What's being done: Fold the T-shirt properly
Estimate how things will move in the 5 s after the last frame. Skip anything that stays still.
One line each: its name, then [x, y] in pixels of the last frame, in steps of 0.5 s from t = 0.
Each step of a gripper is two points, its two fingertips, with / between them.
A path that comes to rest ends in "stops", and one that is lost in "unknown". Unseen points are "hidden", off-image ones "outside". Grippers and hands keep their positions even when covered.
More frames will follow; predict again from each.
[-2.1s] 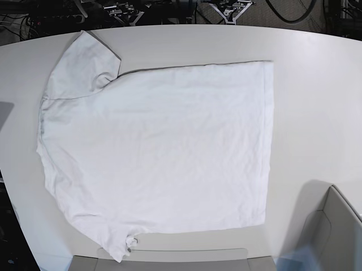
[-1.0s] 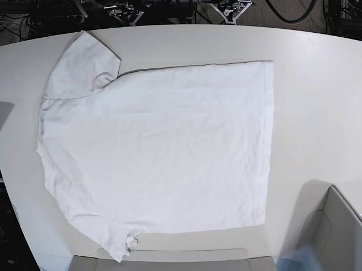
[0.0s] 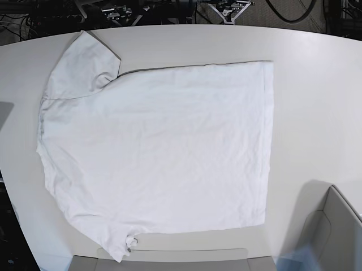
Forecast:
robot's left gripper: [217, 4]/[217, 4] outside outside outside [264, 14]/[259, 13] [263, 33]/[258, 33] [263, 39]/[257, 38] [263, 42]/[258, 41] [252, 55]/[242, 55] [264, 56]/[256, 59] [259, 65]/[252, 68]
robot's right gripper: [127, 14]/[127, 14] [107, 1]/[107, 1] outside outside outside [65, 26]/[54, 24] [68, 55]/[60, 50] [68, 59]/[61, 53] [81, 62]/[75, 57] stops

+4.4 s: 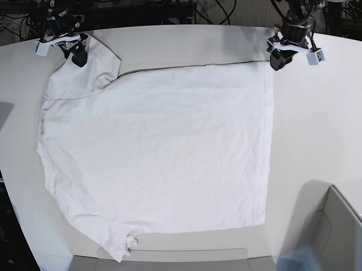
white T-shirt: [154, 146] [154, 146] [153, 147] [153, 147] [153, 147] [166, 136] [172, 137] [172, 147] [173, 157] [173, 159] [173, 160]
robot's left gripper: [269, 59]/[262, 62] [259, 61]/[252, 64] [280, 58]/[274, 61] [260, 62]/[254, 64] [255, 64]/[254, 65] [279, 47]/[278, 47] [285, 49]/[284, 49] [296, 83]/[295, 83] [295, 112]/[295, 113] [284, 122]/[284, 122] [284, 136]/[284, 137]
robot's right gripper: [80, 61]/[73, 56] [80, 61]/[73, 57] [81, 61]/[73, 57] [83, 62]/[74, 58] [79, 61]/[78, 60] [70, 61]/[69, 61] [71, 72]/[70, 71] [66, 95]/[64, 95] [75, 119]/[74, 119] [80, 136]/[79, 136] [81, 152]/[80, 152]

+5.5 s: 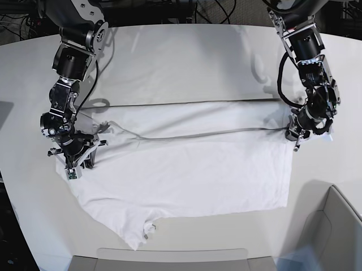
white T-shirt: [173, 163] [173, 163] [171, 160] [170, 158] [169, 155] [161, 139] [153, 132] [150, 133] [169, 125] [186, 114] [203, 104]
robot's left gripper: [283, 138]/[282, 139] [295, 144]/[292, 150] [267, 132]/[267, 132] [254, 113]/[253, 113] [260, 89]/[259, 89] [264, 63]/[264, 63] [254, 113]/[254, 113] [237, 90]/[237, 90] [259, 62]/[258, 62] [276, 55]/[276, 55] [303, 59]/[303, 59]
robot's right gripper: [86, 165]/[85, 165] [79, 178]/[67, 179] [76, 143]/[73, 143] [72, 135]/[71, 135] [70, 120]/[69, 120] [58, 101]/[57, 101] [53, 122]/[52, 122] [67, 110]/[66, 110] [91, 107]/[90, 107] [94, 84]/[92, 85] [69, 112]/[68, 112]

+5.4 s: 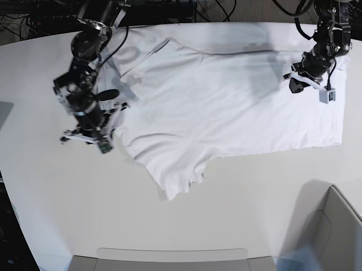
white T-shirt: [217, 95] [211, 91] [206, 88] [202, 88] [202, 88] [202, 88] [202, 88] [202, 88] [202, 88] [202, 89] [200, 95]
robot's left gripper: [287, 80]/[287, 80] [286, 84]/[286, 84] [285, 85]/[285, 85] [285, 87]/[285, 87] [285, 87]/[284, 87] [285, 87]/[284, 87] [285, 93]/[285, 93] [323, 142]/[311, 146] [319, 143]/[307, 143] [297, 146]/[285, 144] [295, 158]/[294, 158]
robot's right gripper: [104, 146]/[103, 147] [128, 132]/[127, 133] [93, 107]/[92, 107] [94, 156]/[78, 161] [111, 171]/[97, 176] [127, 163]/[114, 167] [133, 158]/[121, 163] [131, 157]/[119, 162] [130, 157]/[118, 162] [129, 157]/[120, 161] [123, 170]/[122, 171]

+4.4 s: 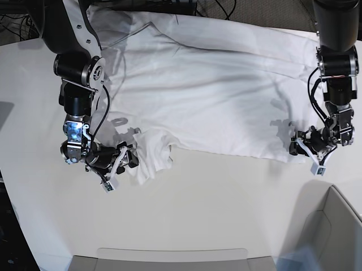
white T-shirt: [202, 88] [201, 94] [204, 108] [209, 120] [214, 109] [210, 100] [208, 99] stops
robot's left gripper: [299, 146]/[287, 143] [292, 153]/[291, 153] [306, 175]/[305, 176] [317, 151]/[315, 152] [329, 140]/[327, 140] [323, 115]/[322, 115] [323, 98]/[322, 97] [332, 98]/[320, 93] [348, 97]/[335, 92] [342, 92]/[328, 89] [332, 81]/[317, 78]
robot's right gripper: [131, 157]/[118, 162] [125, 167]/[124, 167] [118, 204]/[117, 205] [121, 186]/[120, 186] [119, 164]/[118, 164] [102, 130]/[101, 130] [103, 96]/[102, 96] [103, 90]/[95, 95] [104, 91]/[94, 97] stops

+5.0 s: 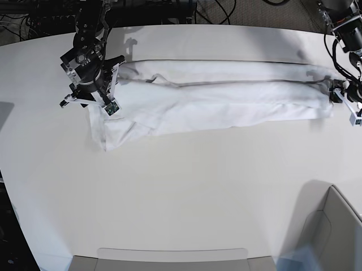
white T-shirt: [206, 98] [201, 98] [198, 99] [199, 98] [199, 98] [199, 98] [199, 98] [199, 98] [199, 99] [198, 102] [199, 103]
robot's left gripper: [332, 81]/[317, 78] [298, 80]/[291, 78] [308, 85]/[307, 85] [326, 84]/[326, 84] [351, 75]/[343, 74] [359, 101]/[353, 100] [359, 113]/[350, 111] [352, 117]/[334, 114] [320, 84]/[303, 82] [308, 90]/[292, 87] [296, 89]/[293, 89]

